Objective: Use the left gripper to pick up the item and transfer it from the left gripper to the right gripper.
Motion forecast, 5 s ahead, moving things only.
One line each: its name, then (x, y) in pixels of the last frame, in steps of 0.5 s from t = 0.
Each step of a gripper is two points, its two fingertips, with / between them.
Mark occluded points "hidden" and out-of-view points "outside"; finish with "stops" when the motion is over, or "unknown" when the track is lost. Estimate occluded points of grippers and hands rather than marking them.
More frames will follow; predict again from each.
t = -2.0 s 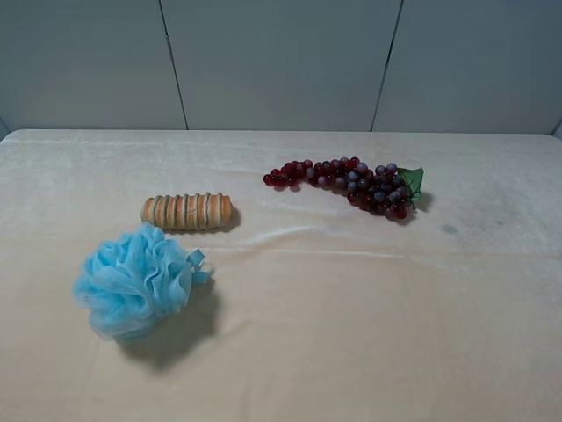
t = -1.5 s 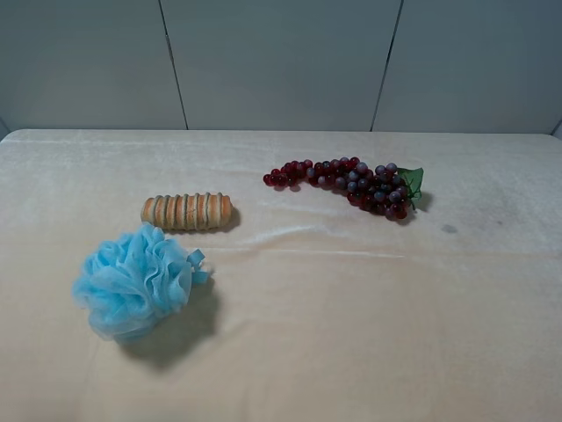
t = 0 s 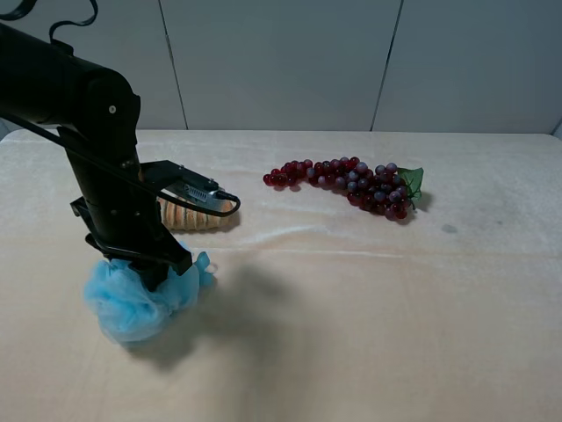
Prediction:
blue mesh bath sponge: (144, 292) (154, 248) (214, 204) (297, 166) (339, 145) (358, 132) (340, 130) (323, 127) (318, 123) (315, 118) (313, 116)
left gripper: (155, 291)/(148, 289) (156, 237)/(148, 235) (207, 185)/(199, 187) (281, 143)/(272, 150) (316, 118)/(305, 129) (330, 103)/(319, 117) (330, 102)/(318, 116) (352, 78)/(301, 105) outside outside outside
right gripper: outside outside outside (534, 218)/(560, 149) (482, 210)/(520, 139) (388, 195)/(445, 119) (333, 178)/(364, 133) (325, 160)/(334, 146) (323, 159)/(331, 145) stops

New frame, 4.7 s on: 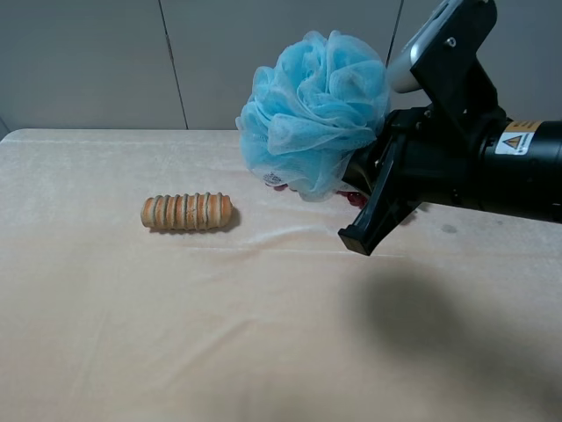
blue mesh bath sponge: (313, 116) (313, 116) (314, 116) (316, 115) (363, 127) (421, 142) (486, 160) (483, 226) (475, 254) (472, 251) (455, 229)
right gripper: (321, 157)/(330, 143) (321, 157)/(330, 143) (321, 157)/(329, 143) (320, 157)/(328, 143) (364, 165)/(370, 152) (419, 175)/(423, 164) (479, 192)/(482, 182) (486, 251)/(493, 250) (473, 276)/(481, 277) (456, 278)/(528, 274) (495, 222)/(559, 224)

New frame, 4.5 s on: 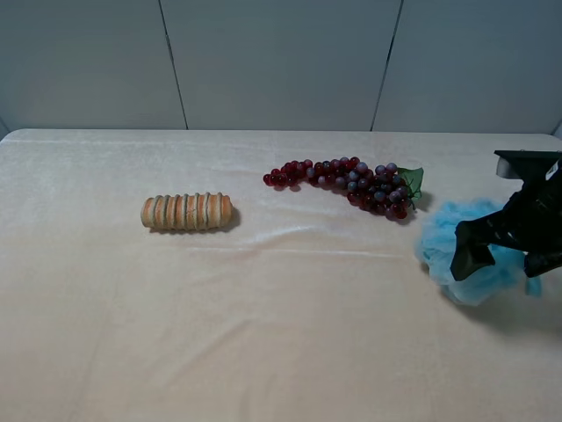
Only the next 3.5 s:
blue mesh bath sponge: (472, 251) (454, 228) stops
right gripper: (456, 278)/(530, 274) (496, 219)/(560, 222) outside outside outside outside outside outside

